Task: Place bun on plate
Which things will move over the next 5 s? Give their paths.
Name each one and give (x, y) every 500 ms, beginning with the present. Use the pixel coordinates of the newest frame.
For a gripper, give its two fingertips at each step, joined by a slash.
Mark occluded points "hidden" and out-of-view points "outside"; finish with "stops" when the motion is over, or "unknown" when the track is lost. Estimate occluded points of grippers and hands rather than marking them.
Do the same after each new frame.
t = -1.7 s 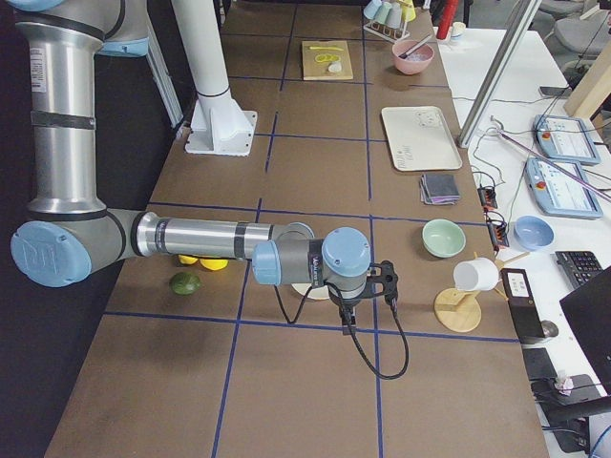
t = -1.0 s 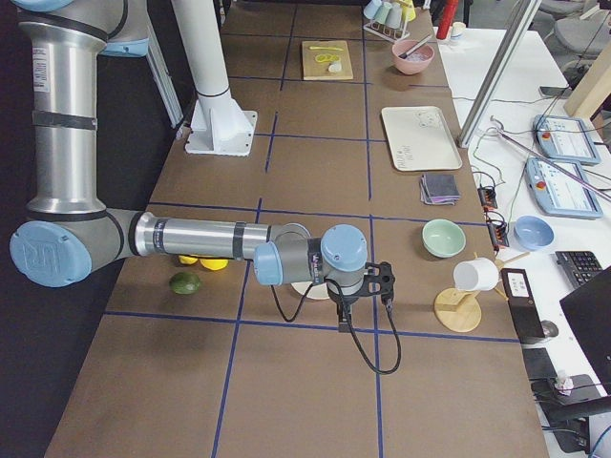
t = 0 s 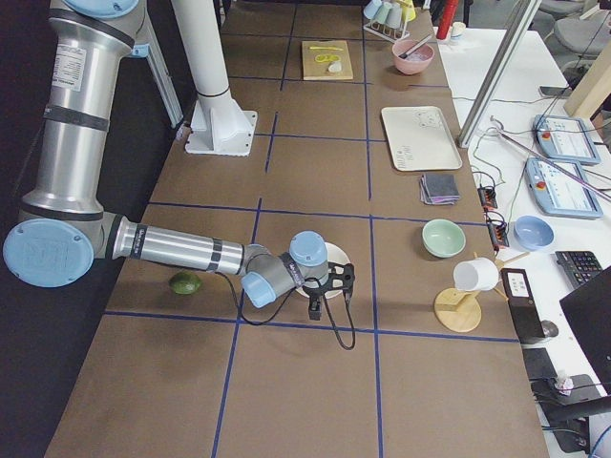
round cream plate: (322, 270) (322, 270) (322, 270) (324, 262) (327, 254) (333, 238) (348, 200) (362, 164) (350, 152) (339, 140) (330, 132)
robot's right gripper: (321, 286)/(318, 314) (317, 284)/(314, 311) (315, 287)/(313, 310) (314, 297)/(314, 300) (316, 290)/(316, 292) (329, 265)/(329, 266) (353, 221)/(353, 222) (352, 183)/(352, 185) (337, 147)/(337, 148) (326, 143)/(326, 144) (323, 147)/(323, 148)

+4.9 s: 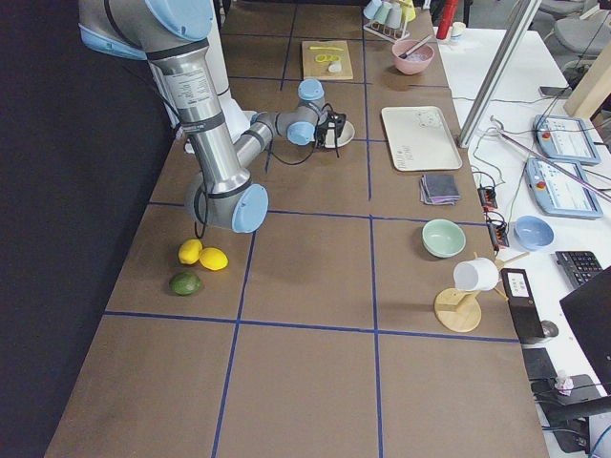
robot's left gripper: outside outside outside outside/(341, 7) (332, 24)/(333, 32) (330, 44)/(331, 54) (335, 56)/(336, 66) (334, 60)/(334, 70) (332, 61)/(333, 71) stops
robot's right gripper: (324, 146)/(323, 147) (325, 144)/(323, 150) (335, 133)/(328, 152) (342, 140)/(338, 158) (352, 158)/(352, 176) (354, 185)/(357, 207) (353, 208)/(357, 233) (352, 212)/(356, 238) stops

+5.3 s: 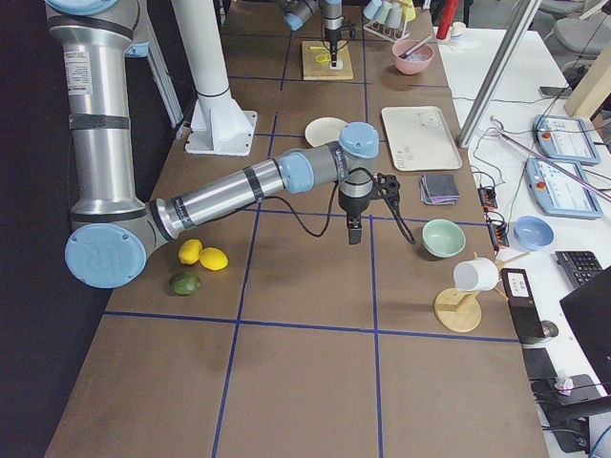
small white bun: (336, 64) (339, 67) (339, 81) (332, 115) (330, 127) (329, 133) stops
robot's left gripper: (334, 63)/(334, 66) (340, 67)/(340, 70) (331, 95)/(332, 98) (329, 115)/(330, 118) (326, 127)/(327, 130) (328, 132)/(328, 136) (328, 131)/(329, 137) (328, 125)/(330, 137) (337, 102)/(339, 116) (340, 62)/(339, 75) (347, 23)/(343, 35)
robot's right gripper: (350, 217)/(353, 244) (337, 240)/(340, 269) (322, 265)/(324, 297) (319, 287)/(321, 321) (323, 285)/(324, 320) (325, 280)/(325, 315) (326, 279)/(326, 314) (327, 279)/(327, 314) (328, 280)/(329, 315) (328, 289)/(328, 323) (332, 290)/(333, 325)

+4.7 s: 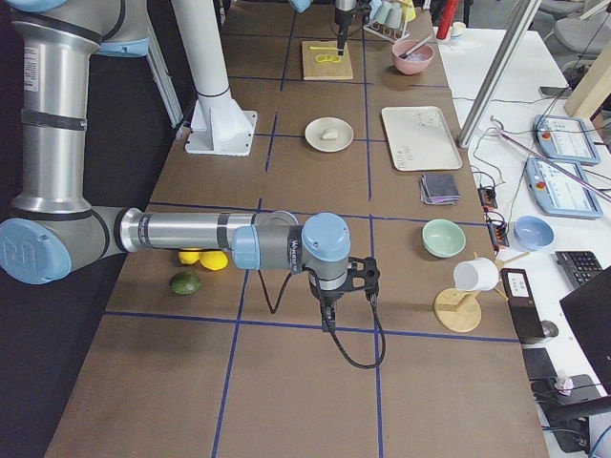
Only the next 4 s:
robot's left gripper: (343, 43)/(341, 56) (350, 8)/(346, 20) outside outside outside stops

